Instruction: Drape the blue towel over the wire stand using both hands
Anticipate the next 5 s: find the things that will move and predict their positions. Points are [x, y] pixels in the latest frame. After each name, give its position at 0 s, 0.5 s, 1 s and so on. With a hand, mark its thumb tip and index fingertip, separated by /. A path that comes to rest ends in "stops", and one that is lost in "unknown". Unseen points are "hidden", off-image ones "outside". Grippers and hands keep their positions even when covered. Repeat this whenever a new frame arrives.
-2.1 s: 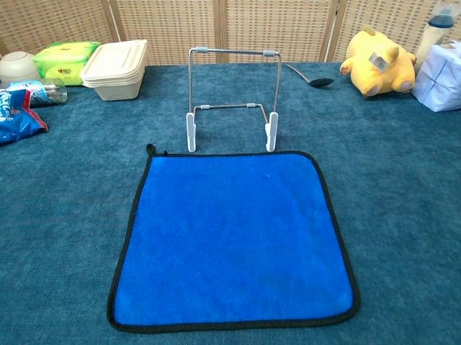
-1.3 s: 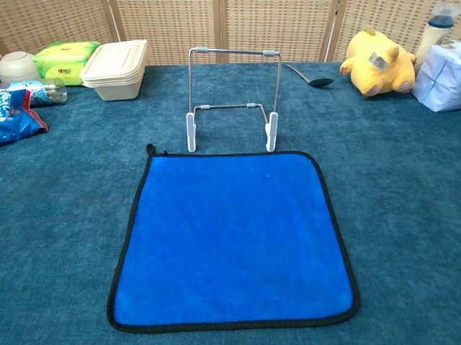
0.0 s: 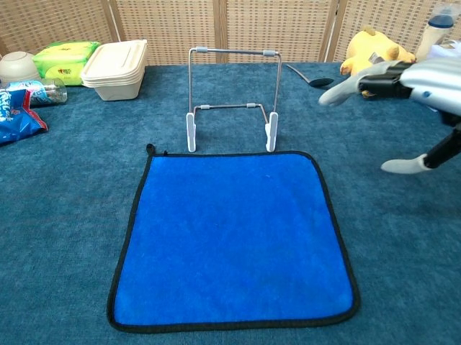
blue towel: [233, 240] [233, 240] [233, 240] [233, 240] [233, 240] [229, 240] [224, 239] stops
right robot hand: [384, 167]/[322, 101] [351, 201]/[284, 147] [340, 214]/[272, 169] [339, 218]/[273, 172] [331, 221]/[264, 176] [314, 213]/[250, 172] [292, 199]/[236, 170] [289, 204]/[262, 198] [285, 204]/[271, 206] [287, 196]/[272, 198] [290, 192]/[275, 194]

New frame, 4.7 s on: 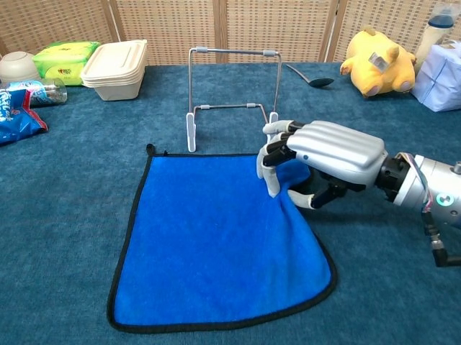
blue towel: [221, 238] [222, 238] [222, 238] [222, 238] [223, 237] [223, 237] [224, 235] [227, 234] [233, 232] [240, 229] [243, 227]
left robot hand: outside [4, 195]/[49, 143] [52, 216]/[97, 168] [88, 232]/[134, 186] [102, 234]/[149, 189] [112, 231]/[158, 187] [125, 230]/[170, 187] [134, 225]/[177, 185] [148, 218]/[184, 185] [163, 210]/[192, 192] [168, 202]/[181, 200]
right robot hand: [289, 192]/[274, 194] [291, 192]/[277, 195] [291, 193]/[277, 196] [293, 192]/[279, 195] [294, 191]/[280, 194] [294, 190]/[280, 193] [297, 188]/[284, 190] [300, 187]/[286, 189] [303, 182]/[289, 185] [306, 176]/[293, 178] [308, 173]/[294, 175]

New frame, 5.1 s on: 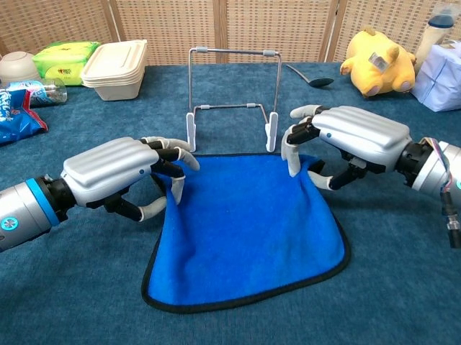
blue towel: [243, 226] [239, 223] [239, 199] [237, 141] [232, 63] [228, 21] [228, 11] [228, 21] [227, 37] [230, 47] [231, 52]
left robot hand: [168, 201]/[177, 201] [158, 188]/[167, 188] [147, 160]/[158, 160] [128, 102]/[144, 100] [103, 18]/[122, 17] outside outside outside outside [140, 1]/[151, 0] [142, 7]/[153, 1]
right robot hand: [308, 172]/[294, 175] [302, 170]/[287, 171] [304, 145]/[288, 145] [318, 84]/[301, 83] [330, 14]/[313, 14] outside outside outside outside [298, 6]/[285, 3] [301, 14]/[289, 11]

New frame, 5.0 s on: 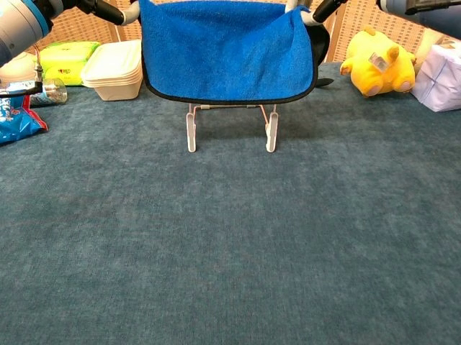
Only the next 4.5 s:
blue towel: [231, 52] [233, 60] [226, 64] [227, 77] [239, 87] stops
left robot hand: [142, 7]/[153, 1] [145, 17]/[156, 12] [137, 22]/[143, 11] [134, 33]/[146, 25] [133, 42]/[149, 14] [123, 38]/[137, 2] [67, 23]/[78, 0] outside outside outside
right robot hand: [301, 14]/[289, 11] [306, 25]/[294, 24] [304, 30]/[293, 26] [305, 38]/[297, 33] [315, 50]/[302, 39] [334, 56]/[311, 33] [373, 36]/[349, 11] [427, 19]/[411, 0] outside outside

